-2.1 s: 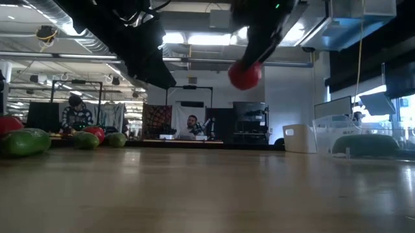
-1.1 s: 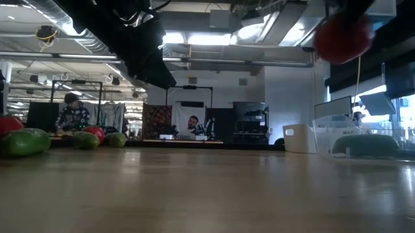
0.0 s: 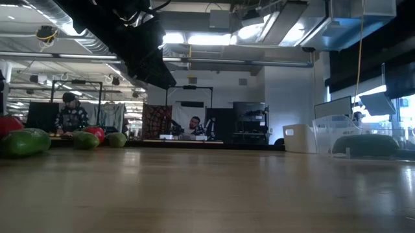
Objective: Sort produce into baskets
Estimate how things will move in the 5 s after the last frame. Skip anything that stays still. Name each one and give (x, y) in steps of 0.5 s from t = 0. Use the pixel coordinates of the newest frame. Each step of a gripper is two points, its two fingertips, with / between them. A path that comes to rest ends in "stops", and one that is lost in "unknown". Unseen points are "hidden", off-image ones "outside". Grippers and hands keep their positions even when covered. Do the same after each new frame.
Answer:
green cucumber: (85, 140) (85, 140) (85, 140) (85, 140) (85, 140) (85, 140) (85, 140) (85, 140) (85, 140) (85, 139) (110, 120)
robot's left gripper: (169, 88)/(175, 84) (169, 88)/(175, 84) (169, 88)/(175, 84) (168, 88)/(174, 85) (162, 93)/(167, 92) (116, 105)/(114, 107) (85, 111)/(78, 115) (84, 119)/(74, 125) (92, 132)/(77, 139) (90, 141)/(81, 145) (118, 118)/(113, 122)
robot's right gripper: outside outside outside outside outside (306, 25)/(310, 15) (265, 47)/(277, 23) (273, 53)/(287, 34) (272, 54)/(287, 36) (272, 53)/(287, 36) (271, 58)/(287, 42)

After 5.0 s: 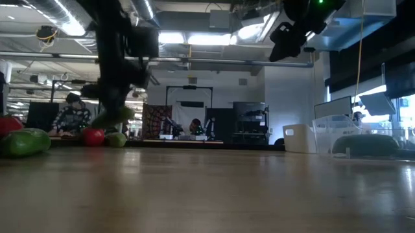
green cucumber: (113, 118) (139, 84) (158, 61) (161, 61) (176, 61) (182, 54) (187, 46) (191, 43) (222, 48) (289, 59) (347, 85)
robot's left gripper: (121, 115)/(116, 119) (145, 75)/(144, 75) (164, 50)/(162, 44) (166, 49)/(162, 43) (180, 51)/(178, 44) (185, 41)/(185, 31) (190, 31)/(190, 20) (191, 31)/(191, 17) (167, 60)/(167, 48) stops
robot's right gripper: (272, 60)/(287, 43) (280, 68)/(291, 51) (272, 80)/(282, 64) (228, 114)/(235, 108) (196, 77)/(207, 83) (183, 47)/(192, 61) (181, 38)/(188, 50) (183, 42)/(186, 47) (212, 48)/(215, 52) (286, 61)/(288, 65) (341, 85)/(342, 85)

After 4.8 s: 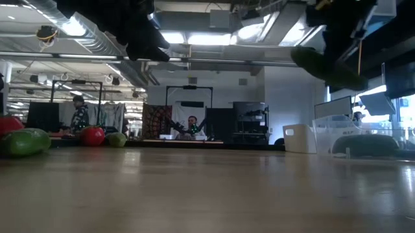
green cucumber: (329, 69) (368, 104) (373, 123) (377, 137) (376, 144) (376, 147) stops
green cucumber: (25, 142) (25, 142) (25, 142) (25, 142) (25, 142) (25, 142) (25, 142) (25, 142) (25, 142) (25, 142) (33, 137)
robot's left gripper: (168, 59)/(168, 47) (168, 59)/(168, 47) (169, 59)/(168, 47) (169, 59)/(168, 47) (169, 59)/(168, 47) (166, 62)/(165, 50) (159, 55)/(150, 43) (132, 54)/(112, 44) (69, 93)/(34, 88) (48, 122)/(4, 121) (46, 144)/(5, 147)
robot's right gripper: (323, 73)/(325, 74) (365, 110)/(364, 108) (370, 129)/(369, 126) (376, 143)/(377, 141) (374, 149)/(376, 144) (352, 111)/(355, 109) (305, 68)/(307, 74) (300, 47)/(298, 57) stops

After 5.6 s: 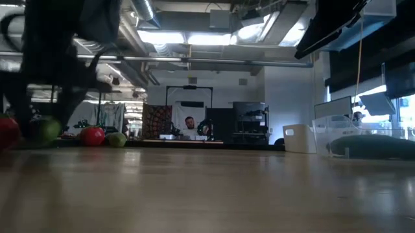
green cucumber: (43, 131) (102, 73) (159, 38) (188, 12) (207, 5) (213, 3) (213, 4) (232, 13) (303, 32) (333, 67) (364, 101)
robot's left gripper: (56, 134)/(28, 137) (118, 66)/(103, 63) (170, 25)/(166, 16) outside outside outside outside (185, 30)/(183, 16) (177, 40)/(175, 28) stops
robot's right gripper: (298, 49)/(296, 57) (289, 39)/(288, 50) (261, 51)/(265, 59) (217, 24)/(223, 35) (204, 12)/(211, 22) outside/(206, 6) outside/(205, 6) (223, 12)/(226, 16) (294, 45)/(295, 49) (341, 84)/(340, 83) (363, 115)/(361, 113)

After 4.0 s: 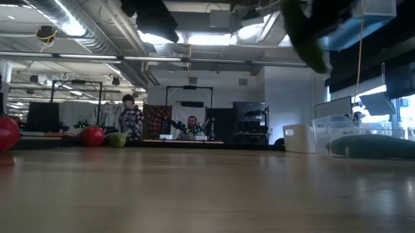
green cucumber: (303, 32) (333, 67) (364, 101) (375, 117) (374, 128) (374, 134) stops
robot's left gripper: (177, 40)/(175, 28) (177, 40)/(175, 28) (178, 40)/(174, 28) (178, 40)/(174, 28) (177, 41)/(174, 29) (177, 41)/(174, 29) (164, 58)/(167, 53) (146, 79)/(155, 80) (130, 87)/(141, 90) (121, 116)/(132, 121) (114, 133)/(126, 139)
robot's right gripper: (294, 45)/(295, 49) (341, 84)/(340, 83) (363, 115)/(361, 113) (375, 129)/(371, 127) (377, 128)/(370, 124) (337, 93)/(336, 96) (270, 63)/(271, 71) (251, 77)/(253, 83) (246, 72)/(249, 78) stops

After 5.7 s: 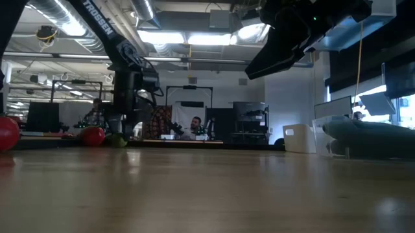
small green fruit: (116, 140) (118, 140) (133, 139) (159, 107) (184, 69) (198, 49) (205, 39) (210, 35) (216, 39) (234, 50) (251, 61)
robot's left gripper: (116, 136)/(127, 141) (118, 137)/(125, 140) (133, 137)/(137, 140) (155, 107)/(159, 107) (184, 68)/(186, 60) (198, 49)/(199, 35) (203, 41)/(205, 25) (208, 39)/(209, 23) (207, 41)/(210, 24) (193, 51)/(197, 35) (162, 72)/(169, 69)
robot's right gripper: (246, 72)/(248, 78) (246, 72)/(249, 78) (247, 73)/(248, 78) (245, 71)/(247, 76) (234, 52)/(236, 62) (219, 45)/(219, 44) (208, 41)/(210, 33) (202, 42)/(205, 32) (203, 40)/(205, 33) (208, 45)/(212, 39) (234, 55)/(239, 51)

